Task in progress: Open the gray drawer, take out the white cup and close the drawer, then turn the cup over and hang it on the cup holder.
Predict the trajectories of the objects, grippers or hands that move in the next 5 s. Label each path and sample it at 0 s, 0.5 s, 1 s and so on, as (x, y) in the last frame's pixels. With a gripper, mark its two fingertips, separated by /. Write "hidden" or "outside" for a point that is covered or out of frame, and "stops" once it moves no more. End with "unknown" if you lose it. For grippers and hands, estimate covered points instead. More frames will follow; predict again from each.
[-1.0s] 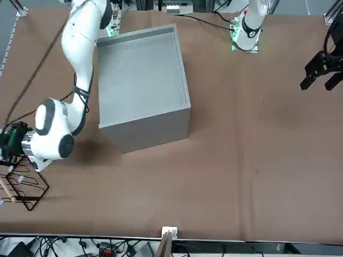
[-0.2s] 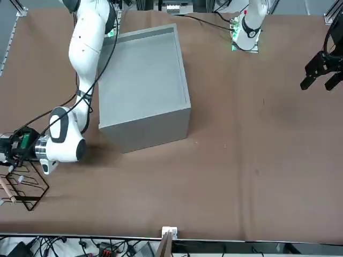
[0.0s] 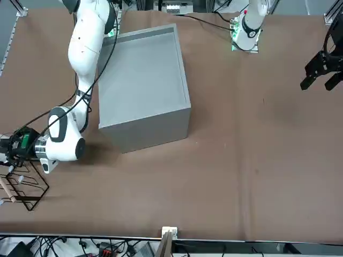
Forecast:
white cup: (0, 149) (0, 152) (0, 157) (2, 162) (3, 163) (5, 163) (7, 164) (8, 163) (10, 165) (13, 168) (16, 170)
left gripper: outside outside (0, 148)/(0, 155) (0, 152)/(1, 160) (1, 155)/(3, 162) (2, 156)/(5, 163) (2, 158)/(8, 164) (3, 158)/(9, 164) (6, 163)/(10, 164) (9, 170)/(12, 165) (10, 176)/(11, 165)

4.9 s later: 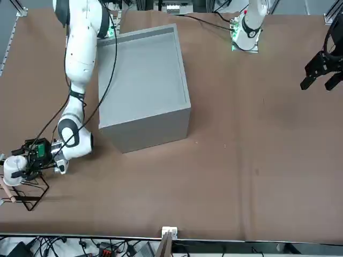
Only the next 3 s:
left gripper: (12, 176)/(13, 166) (5, 176)/(4, 164) (4, 168)/(0, 158) (4, 152)/(0, 143) (0, 121)/(0, 112) (11, 99)/(0, 99) (15, 94)/(0, 94)

